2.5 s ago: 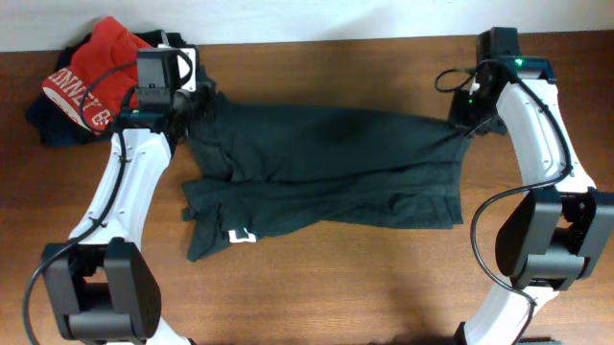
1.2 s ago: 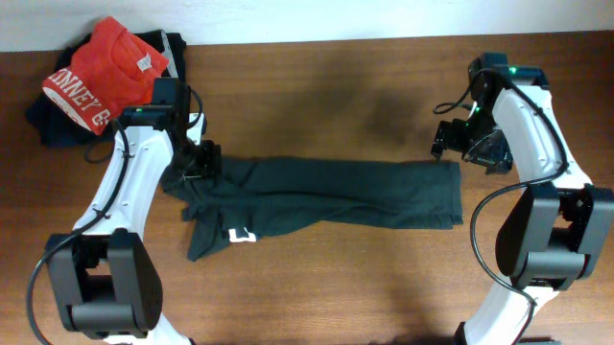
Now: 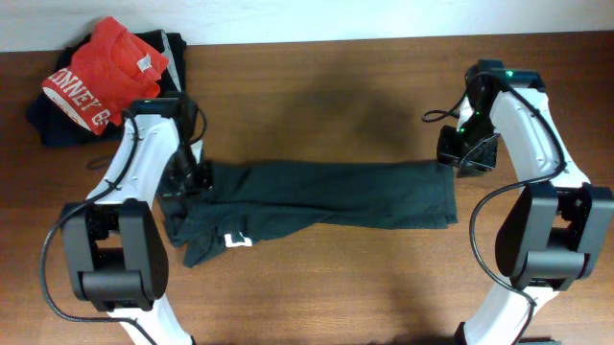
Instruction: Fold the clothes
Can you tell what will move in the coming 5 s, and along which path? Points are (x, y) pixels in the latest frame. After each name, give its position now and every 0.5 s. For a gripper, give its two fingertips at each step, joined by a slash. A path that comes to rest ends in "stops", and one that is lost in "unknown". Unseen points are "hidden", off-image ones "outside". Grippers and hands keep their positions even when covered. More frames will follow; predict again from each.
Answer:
dark green T-shirt with white letters: (303, 199) (292, 207) (295, 211) (309, 212) (311, 212) (309, 214) (286, 217) (280, 218) stops
robot's left gripper: (195, 208)/(198, 207) (219, 218)/(219, 218) (146, 229)/(146, 229) (162, 189)/(209, 175) (168, 202)/(214, 189) stops
robot's right gripper: (439, 171)/(454, 175) (415, 196)/(420, 197) (439, 206)/(439, 206) (479, 177)/(517, 200) (446, 210)/(461, 219) (470, 206)/(471, 206) (377, 215)/(377, 215) (326, 220)/(349, 217) (350, 217)/(353, 217) (324, 232)/(328, 231) (375, 193)/(378, 193)

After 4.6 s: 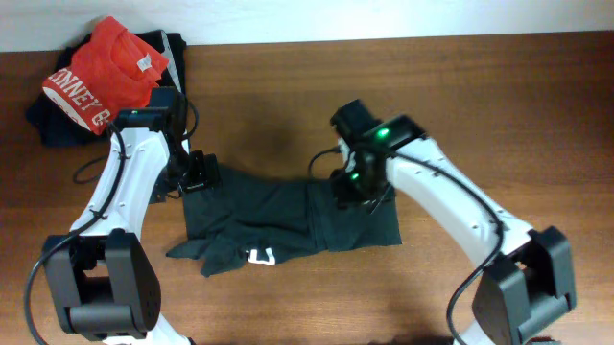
dark green T-shirt with white letters: (280, 218) (281, 219) (282, 220) (284, 221) (288, 222) (292, 222) (292, 222) (292, 222) (283, 219) (273, 217) (278, 217)
robot's left gripper: (168, 200)/(214, 187) (169, 198)/(215, 186) (169, 193)/(215, 180) (173, 203)/(217, 190) (174, 209)/(218, 196) (169, 211)/(213, 197) (166, 225)/(201, 205) (207, 223)/(233, 205) (225, 224)/(226, 224) (235, 178)/(236, 178) (235, 175)/(236, 175)
robot's right gripper: (340, 204)/(366, 201) (371, 195)/(379, 195) (408, 212)/(408, 212) (384, 244)/(384, 244) (393, 219)/(394, 219) (426, 178)/(473, 191) (453, 178)/(499, 197) stops

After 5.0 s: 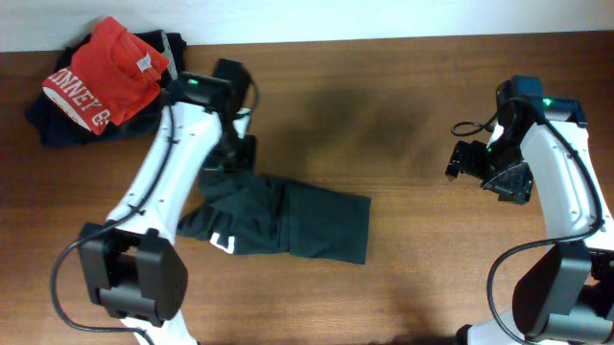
dark green T-shirt with white letters: (278, 217) (257, 208) (269, 208) (281, 208) (273, 210) (298, 225) (329, 242) (350, 245) (347, 248) (345, 249) (352, 255)
robot's left gripper: (235, 175)/(236, 175) (145, 192)/(191, 179) (147, 202)/(180, 186) (231, 208)/(233, 207) (207, 180)/(208, 180) (297, 217)/(298, 217) (303, 212)/(304, 212) (353, 255)/(381, 271) (309, 216)/(343, 230) (312, 189)/(345, 199) (356, 212)/(356, 212)

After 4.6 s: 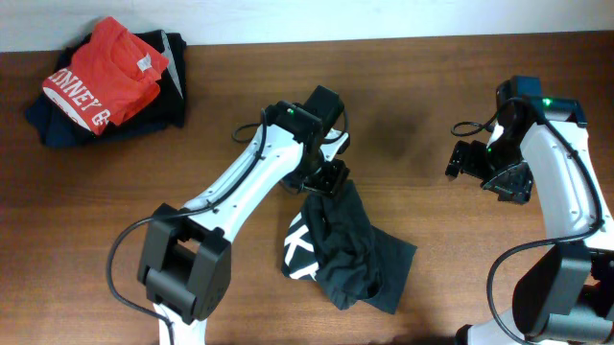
dark green T-shirt with white letters: (345, 249) (354, 257) (356, 256) (356, 254) (358, 257) (356, 249) (358, 253) (358, 255) (359, 258) (362, 261) (363, 263)
robot's left gripper: (315, 188)/(343, 197) (371, 215)/(371, 215) (363, 208)/(405, 228) (331, 238)/(352, 248) (359, 266)/(359, 266) (384, 273)/(419, 312) (325, 260)/(355, 281) (373, 289)/(373, 289) (375, 285)/(395, 308) (374, 250)/(392, 259) (365, 250)/(384, 258)

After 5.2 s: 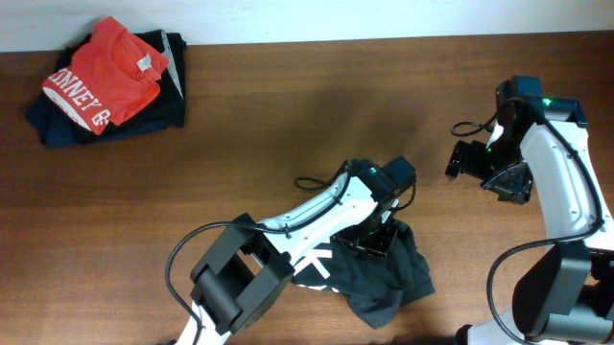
dark green T-shirt with white letters: (363, 263) (364, 262) (365, 261) (365, 261) (364, 260) (355, 254) (316, 226) (276, 197) (272, 196) (252, 196) (249, 196)
robot's left gripper: (362, 254)/(381, 261) (370, 248)/(370, 248) (375, 248)/(379, 250) (397, 265)/(397, 265) (384, 257)/(401, 274) (306, 221)/(338, 230) (331, 244)/(331, 244) (233, 180)/(234, 179) (232, 202)/(233, 202) (208, 201)/(209, 201) (208, 201)/(209, 201)
robot's right gripper: (452, 179)/(498, 198) (452, 179)/(498, 198) (452, 179)/(498, 198) (452, 179)/(498, 198) (452, 179)/(498, 198) (452, 179)/(498, 198) (452, 179)/(498, 198) (452, 179)/(498, 198) (390, 126)/(424, 141) (268, 198)/(292, 188) (275, 198)/(275, 197)

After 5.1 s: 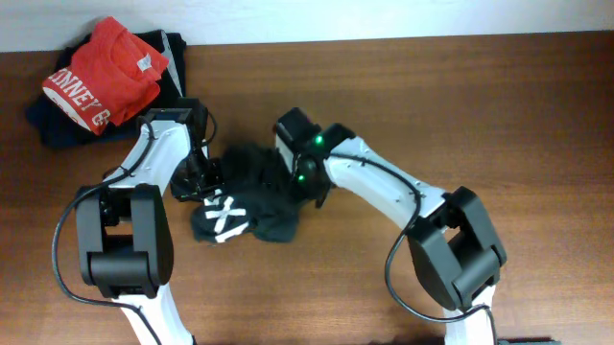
dark green T-shirt with white letters: (249, 196) (254, 196) (256, 197) (261, 198) (258, 199) (256, 199) (261, 195) (266, 191) (269, 189) (271, 187) (273, 186)
robot's left gripper: (209, 201)/(210, 201) (209, 200)/(210, 199) (209, 200)/(210, 199) (218, 198)/(220, 198) (189, 202)/(203, 198) (188, 201)/(203, 197) (187, 200)/(204, 195) (187, 200)/(204, 195) (189, 201)/(201, 197) (204, 207)/(244, 195) (199, 205)/(233, 191)
robot's right gripper: (295, 196)/(295, 196) (265, 160)/(298, 148) (256, 174)/(276, 166) (294, 170)/(300, 169) (254, 193)/(283, 174) (266, 195)/(295, 176) (241, 178)/(269, 168) (261, 163)/(261, 163) (305, 140)/(341, 135) (376, 102)/(425, 102) (455, 91)/(504, 103)

